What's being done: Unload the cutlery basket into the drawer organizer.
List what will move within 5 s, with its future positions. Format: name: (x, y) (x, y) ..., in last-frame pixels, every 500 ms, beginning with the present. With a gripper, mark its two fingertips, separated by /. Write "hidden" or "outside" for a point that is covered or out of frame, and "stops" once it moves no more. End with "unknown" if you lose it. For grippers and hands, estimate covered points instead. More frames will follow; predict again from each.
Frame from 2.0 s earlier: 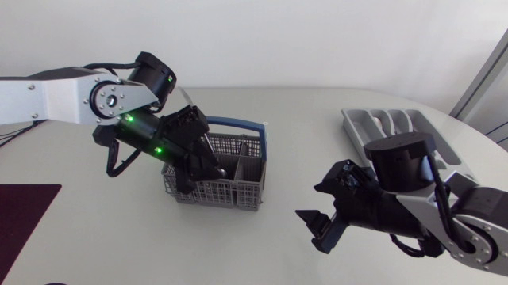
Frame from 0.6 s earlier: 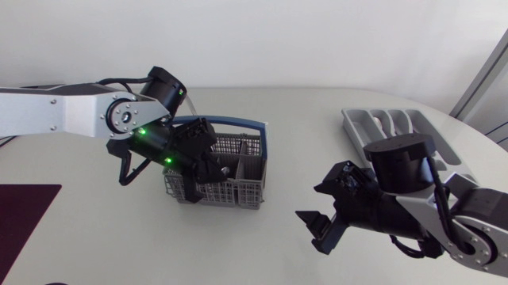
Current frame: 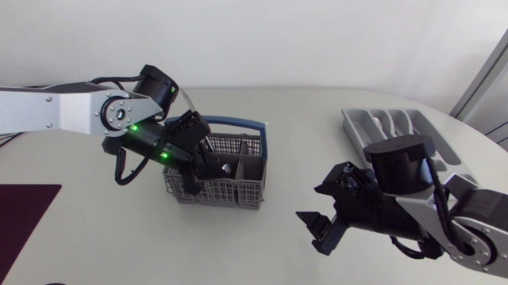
small metal spoon: (227, 176) (225, 169) (221, 153) (228, 160) (257, 204) (265, 218) (267, 224) (267, 223) (285, 212) (341, 187) (419, 165)
robot's left gripper: (226, 176)/(226, 176) (224, 168)/(224, 168) (216, 152)/(216, 152) (222, 162)/(222, 162) (254, 219)/(254, 219) (263, 233)/(263, 233) (263, 234)/(263, 234) (262, 234)/(262, 234) (268, 184)/(269, 221) (230, 127)/(247, 155) (204, 127)/(223, 152)
robot's right gripper: (296, 216)/(316, 191) (296, 217)/(316, 191) (296, 213)/(317, 187) (299, 212)/(321, 180) (290, 238)/(307, 196) (275, 246)/(284, 213) (265, 237)/(269, 219) (264, 232)/(264, 230) (269, 232)/(269, 232) (345, 183)/(345, 183) (412, 170)/(412, 170)

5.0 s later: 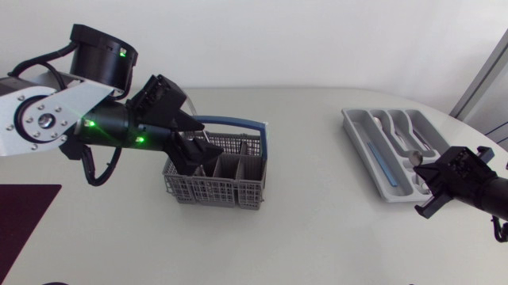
small metal spoon: (419, 165) (450, 162) (452, 173) (447, 185) hidden hidden hidden hidden hidden hidden hidden
gray cutlery basket with blue handle: (216, 165) (216, 165) (216, 165) (216, 165) (216, 165) (216, 165) (221, 164) (230, 162) (239, 160) stops
metal table knife: (200, 128) (200, 128) (200, 128) (200, 128) (200, 128) (200, 128) (204, 128) (210, 127) (216, 127) stops
metal fork: (199, 162) (199, 162) (199, 162) (199, 162) (199, 162) (199, 162) (204, 161) (213, 161) (221, 161) stops
metal fork: (198, 147) (198, 147) (198, 147) (198, 147) (198, 147) (198, 147) (203, 147) (211, 146) (218, 145) stops
robot's left gripper: (204, 127)/(223, 152) (201, 129)/(221, 154) (201, 135)/(221, 161) (200, 137)/(220, 164) (179, 128)/(201, 154) (145, 132)/(170, 153) (141, 147)/(165, 164) (146, 156)/(168, 172) (172, 152)/(192, 171) (161, 142)/(183, 160) (165, 151)/(186, 171)
robot's right gripper: (412, 170)/(412, 170) (446, 167)/(446, 167) (449, 178)/(449, 178) (444, 190)/(451, 181) (448, 182)/(467, 164) (372, 171)/(394, 148) (293, 188)/(312, 163) (261, 200)/(265, 192) (265, 186)/(267, 183) (246, 168)/(255, 157) (218, 163)/(230, 152)

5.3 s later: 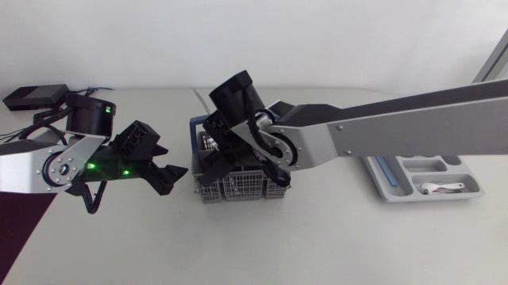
robot's left gripper: (168, 151)/(189, 172) (170, 152)/(190, 174) (170, 157)/(190, 179) (171, 158)/(191, 180) (171, 159)/(191, 180) (172, 162)/(192, 183) (173, 161)/(192, 183) (174, 162)/(193, 183) stops
robot's right gripper: (213, 161)/(225, 150) (212, 159)/(223, 149) (214, 155)/(219, 150) (213, 153)/(215, 151) (211, 154)/(222, 145) (212, 152)/(216, 148) (216, 150)/(219, 148) (209, 150)/(219, 143) (209, 146)/(217, 141) (214, 150)/(220, 145) (216, 148)/(217, 147)

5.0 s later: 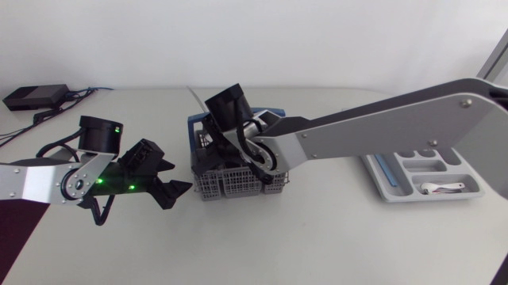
gray cutlery basket with blue handle: (239, 156) (237, 156) (238, 162) (238, 165) (241, 168) (243, 170) (246, 171) (253, 175) stops
metal table knife: (213, 124) (211, 124) (210, 129) (207, 133) (208, 135) (209, 137) (212, 140) (217, 142) stops
metal fork: (221, 158) (218, 156) hidden hidden hidden (225, 164) (229, 167) (235, 174) stops
light green plastic spoon: hidden hidden hidden (269, 137) (271, 138) (272, 139) (273, 140) (280, 144) (280, 144) hidden hidden
robot's left gripper: (175, 166)/(193, 187) (174, 167)/(193, 188) (174, 167)/(193, 188) (175, 167)/(193, 188) (175, 167)/(193, 188) (179, 156)/(198, 179) stops
robot's right gripper: (216, 148)/(217, 147) (217, 148)/(217, 148) (216, 155)/(216, 155) (216, 160)/(216, 160) (222, 164)/(222, 164) (223, 169)/(223, 169) (222, 171)/(222, 171) (229, 177)/(229, 177) (233, 181)/(233, 180) (233, 168)/(242, 157) (227, 172)/(237, 162)

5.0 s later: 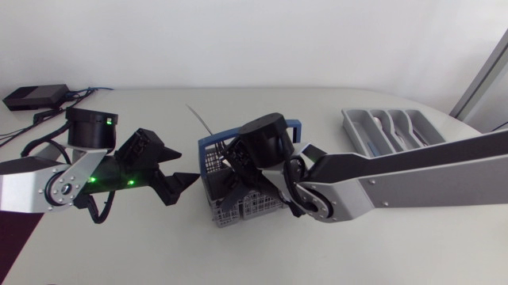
gray cutlery basket with blue handle: (253, 176) (253, 176) (253, 176) (254, 176) (256, 177) (256, 178) (256, 178) (256, 178) (250, 175) (239, 172) (240, 172)
metal table knife: (217, 142) (217, 142) (217, 142) (217, 142) (218, 143) (218, 145) (218, 145) (218, 145) (214, 147) (204, 155) (205, 171)
metal fork: (229, 160) (229, 160) (229, 160) (229, 160) (230, 162) (230, 164) (230, 165) (230, 165) (227, 165) (222, 169) (229, 168)
light green plastic spoon: hidden hidden (280, 144) (280, 144) hidden hidden hidden (281, 145) (272, 140) (241, 134) (218, 138)
robot's left gripper: (182, 154)/(201, 177) (182, 154)/(201, 177) (182, 154)/(201, 177) (182, 153)/(202, 177) (180, 147)/(201, 171) (180, 141)/(201, 167) (179, 139)/(199, 161) (183, 128)/(194, 133) (210, 149)/(211, 150) (203, 168)/(204, 170) (204, 189)/(205, 190)
robot's right gripper: (227, 172)/(237, 162) (223, 166)/(233, 156) (222, 164)/(226, 160) (226, 164)/(227, 163) (228, 167)/(229, 166) (229, 170)/(233, 165) (243, 174)/(254, 160) (290, 190)/(291, 190) (296, 190)/(297, 190) (282, 163)/(282, 163) (268, 143)/(268, 143)

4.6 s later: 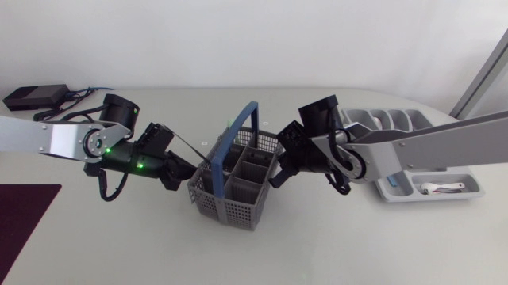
metal table knife: (202, 157) (206, 175) (206, 178) (206, 178) (206, 175) (201, 161) (181, 127) (161, 99) (173, 121) (187, 135) (194, 142)
metal fork: (232, 179) (240, 171) (241, 169) (241, 169) (241, 169) (241, 169) (241, 169) (241, 169) (241, 169) hidden hidden
metal fork: (221, 170) (231, 168) (233, 167) (233, 167) (233, 167) (233, 167) (233, 167) (233, 167) (233, 167) hidden hidden
light green plastic spoon: (232, 133) (215, 139) stops
robot's left gripper: (202, 173)/(203, 174) (197, 185)/(198, 186) (184, 165)/(190, 178) (197, 170)/(205, 192) (202, 166)/(207, 178) (206, 164)/(206, 165) (196, 124)/(196, 125) (162, 97)/(162, 97) (186, 129)/(186, 129) (201, 142)/(201, 143) (207, 148)/(207, 148)
robot's right gripper: (279, 159)/(279, 159) (272, 144)/(272, 144) (295, 153)/(300, 148) (284, 170)/(293, 160) (281, 173)/(290, 163) (278, 177)/(288, 167) (277, 174)/(287, 164) (263, 169)/(277, 154) (225, 180)/(240, 158) (201, 185)/(215, 165) (196, 185)/(203, 174)

